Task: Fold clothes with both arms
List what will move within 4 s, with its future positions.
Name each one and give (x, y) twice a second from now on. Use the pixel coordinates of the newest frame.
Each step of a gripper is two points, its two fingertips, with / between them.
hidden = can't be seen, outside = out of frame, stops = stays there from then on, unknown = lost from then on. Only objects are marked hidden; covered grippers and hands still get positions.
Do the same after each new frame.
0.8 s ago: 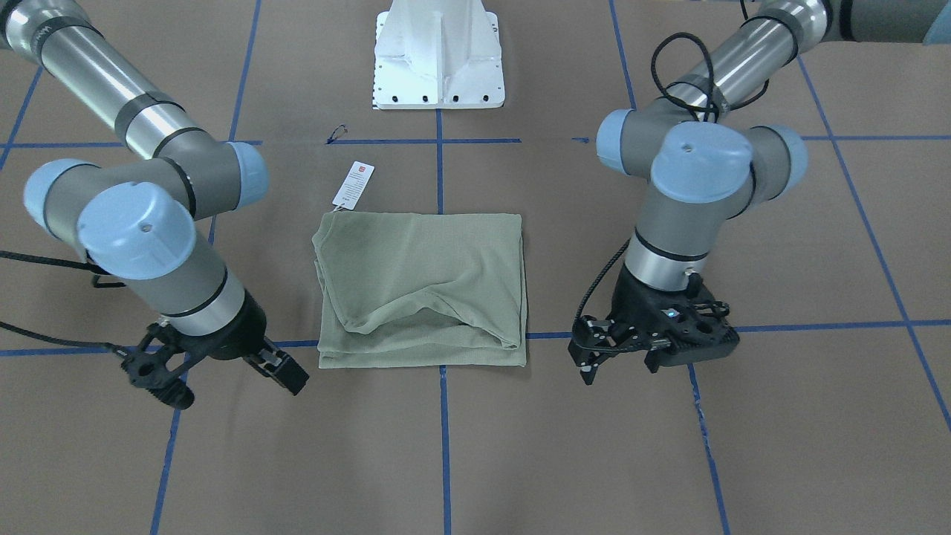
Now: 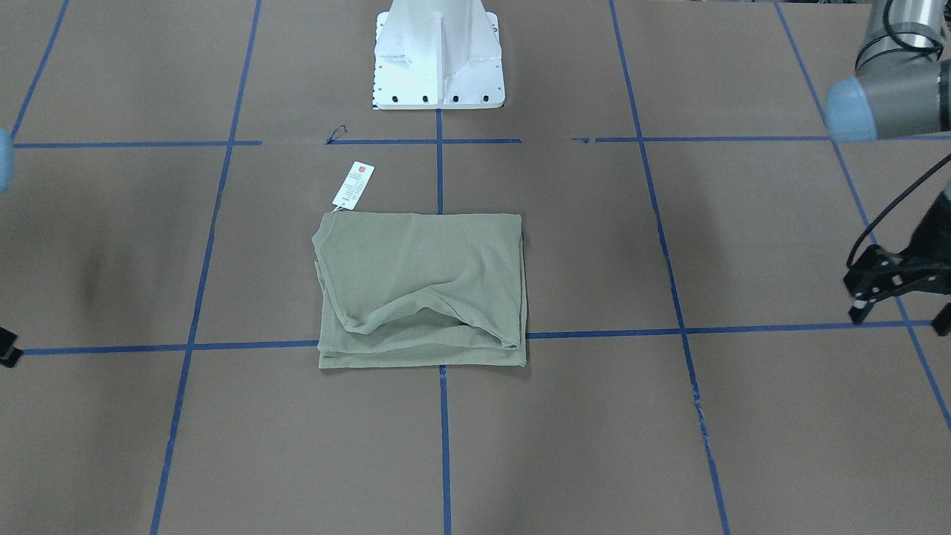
robot's left gripper: outside/(919, 299) outside outside/(948, 220) outside outside outside stops

